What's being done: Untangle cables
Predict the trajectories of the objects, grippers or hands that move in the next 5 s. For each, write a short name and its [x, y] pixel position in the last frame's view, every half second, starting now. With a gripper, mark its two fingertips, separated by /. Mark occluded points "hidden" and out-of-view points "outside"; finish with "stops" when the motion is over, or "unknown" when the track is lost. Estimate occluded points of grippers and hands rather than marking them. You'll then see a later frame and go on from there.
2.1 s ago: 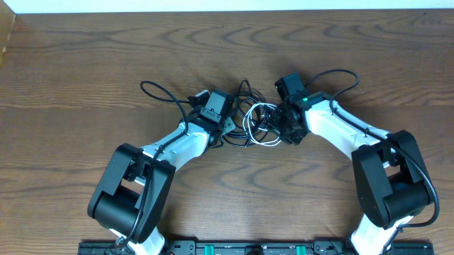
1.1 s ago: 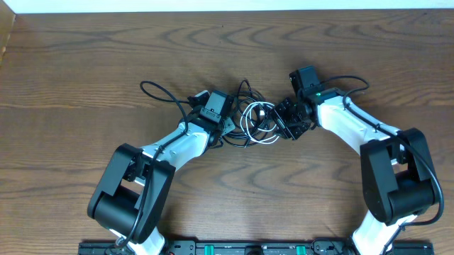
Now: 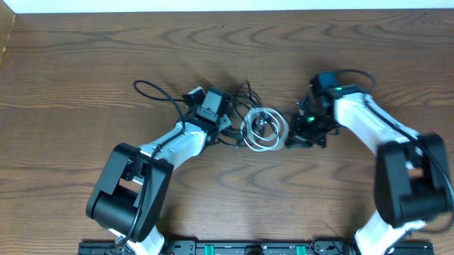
black cable: [248, 119] [248, 112] [267, 131] [268, 130] [268, 125] [264, 122] [260, 119] [261, 121] [262, 124] [262, 128] [250, 123]
white cable: [265, 128] [257, 116] [272, 139] [274, 138] [276, 134] [273, 126] [270, 118] [271, 119] [273, 122] [270, 127] [261, 123]
robot's left gripper: [214, 119]/[215, 119] [216, 113]/[217, 112] [239, 123]/[240, 122] [236, 122]/[237, 122] [235, 122]/[236, 121] [221, 114]/[222, 114] [223, 115]/[224, 114] [234, 119]/[235, 118] [234, 119]/[235, 118] [233, 119]/[234, 118] [229, 114]/[230, 114]
robot's right gripper: [286, 144]/[286, 144] [298, 119]/[310, 118] [272, 119]/[282, 120] [265, 121]/[279, 128] [273, 124]/[273, 124] [294, 105]/[294, 105] [297, 107]/[309, 108] [274, 109]/[286, 108] [275, 105]/[289, 101] [273, 111]/[273, 111] [262, 115]/[262, 115]

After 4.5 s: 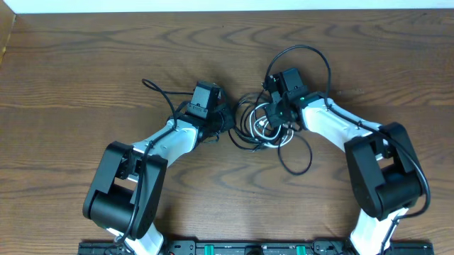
black cable: [262, 128] [250, 123] [238, 119] [238, 119] [246, 121] [250, 123] [249, 123] [246, 121] [243, 118] [249, 120] [258, 124]
white cable: [270, 127] [261, 123] [251, 119] [253, 118] [260, 120] [263, 122] [261, 124] [254, 125] [248, 124] [254, 126] [260, 129]
robot's left gripper: [233, 119]/[234, 118] [229, 114]/[230, 114] [199, 109]/[200, 109] [192, 116]/[192, 115] [216, 115]/[217, 115] [218, 117]/[220, 114] [219, 116]/[219, 115] [211, 123]/[212, 122] [206, 123]/[207, 122] [215, 126]/[216, 125] [223, 130]/[224, 129]
robot's right gripper: [273, 111]/[273, 111] [262, 115]/[262, 115] [296, 116]/[296, 116] [381, 84]/[386, 85] [306, 96]/[323, 97] [254, 128]/[266, 127] [246, 133]/[246, 133] [272, 99]/[272, 99] [337, 77]/[338, 77] [291, 99]/[305, 95] [260, 107]/[271, 110]

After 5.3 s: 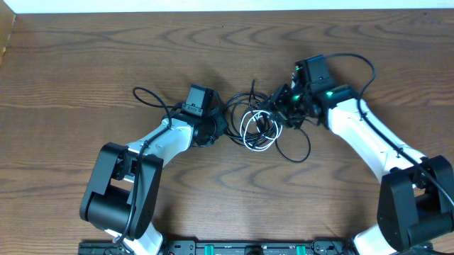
black cable: [258, 124] [257, 125] [257, 125] [256, 122] [246, 116] [256, 121] [260, 123] stops
white cable: [260, 130] [258, 131] [260, 130] [259, 127] [249, 124] [255, 126] [260, 126] stops
robot's left gripper: [223, 129]/[224, 129] [221, 133]/[222, 132] [221, 133]/[222, 132] [221, 133]/[222, 132] [221, 133]/[222, 132] [216, 133]/[224, 126] [209, 132]/[228, 123] [228, 116]/[255, 120] [236, 117]/[259, 121] [234, 117]/[256, 121] [236, 122]/[256, 126]
robot's right gripper: [261, 106]/[268, 115] [260, 107]/[265, 117] [256, 104]/[261, 115] [260, 113]/[260, 113] [257, 99]/[257, 99] [326, 93]/[330, 93] [313, 108]/[334, 110] [326, 97]/[351, 107] [327, 102]/[354, 114] stops

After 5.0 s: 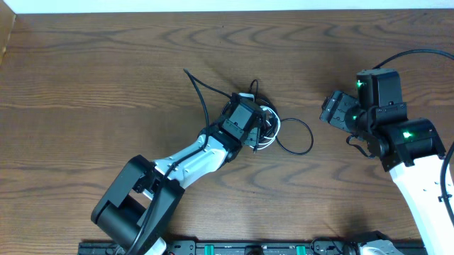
black cable: [260, 123] [260, 123] [260, 123] [255, 125] [255, 129] [257, 127] [274, 120] [298, 109] [312, 114] stops
white cable: [260, 126] [260, 126] [259, 127] [252, 130] [252, 127] [256, 122] [268, 115] [275, 103] [297, 111] [302, 112] [302, 112]
robot's left gripper: [236, 122]/[256, 126] [235, 115]/[251, 117] [238, 120]/[245, 121] [235, 126]/[237, 126] [249, 115]/[250, 116] [254, 106]/[256, 106] [264, 99]/[265, 100] [209, 90]/[210, 90] [199, 87]/[202, 87] [202, 96]/[220, 92] [196, 102]/[225, 95]
robot's right gripper: [326, 103]/[354, 116] [324, 104]/[352, 116] [323, 104]/[351, 116] [323, 104]/[350, 116] [304, 108]/[331, 120] [269, 126]/[293, 135] [273, 126]/[301, 134] [298, 114]/[328, 126] [295, 106]/[320, 109] [300, 90]/[323, 97] [288, 95]/[311, 103]

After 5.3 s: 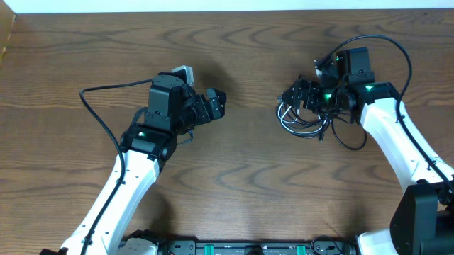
black cable: [315, 115] [315, 115] [315, 115] [315, 115] [315, 115] [315, 115] [313, 114] [312, 113] [312, 113] [304, 101] [282, 109]
white cable: [302, 112] [302, 112] [302, 112] [302, 112] [302, 112] [302, 112] [302, 110] [302, 110] [301, 112] [298, 102] [285, 108]
robot's right gripper: [283, 97]/[306, 105] [282, 96]/[308, 106] [287, 87]/[311, 100] [312, 86]/[324, 103] [320, 82]/[323, 99] [315, 96]/[315, 98] [312, 59]/[312, 59] [313, 80]/[320, 95] [306, 82]/[310, 95] [300, 83]/[300, 83] [281, 78]/[281, 78]

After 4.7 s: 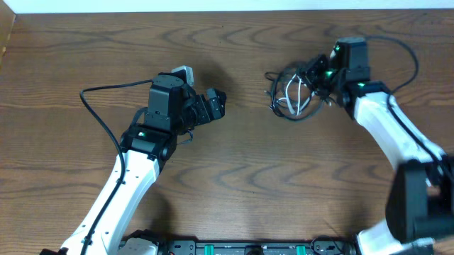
black cable: [298, 93] [271, 121] [268, 148] [268, 151] [268, 153] [270, 155] [270, 155] [270, 155] [270, 155] [270, 155] [275, 153]
white cable: [296, 95] [278, 117] [277, 150] [273, 154] [269, 157] [270, 158] [271, 159] [271, 159] [271, 159] [271, 159] [276, 154]
robot's right gripper: [298, 69]/[298, 69] [283, 81]/[283, 81] [299, 103]/[300, 103] [282, 131]/[304, 133] [274, 151]/[298, 150] [278, 158]/[304, 158] [288, 135]/[305, 142] [282, 147]/[289, 153] [269, 150]/[274, 154] [269, 153]/[269, 153] [274, 129]/[274, 129]

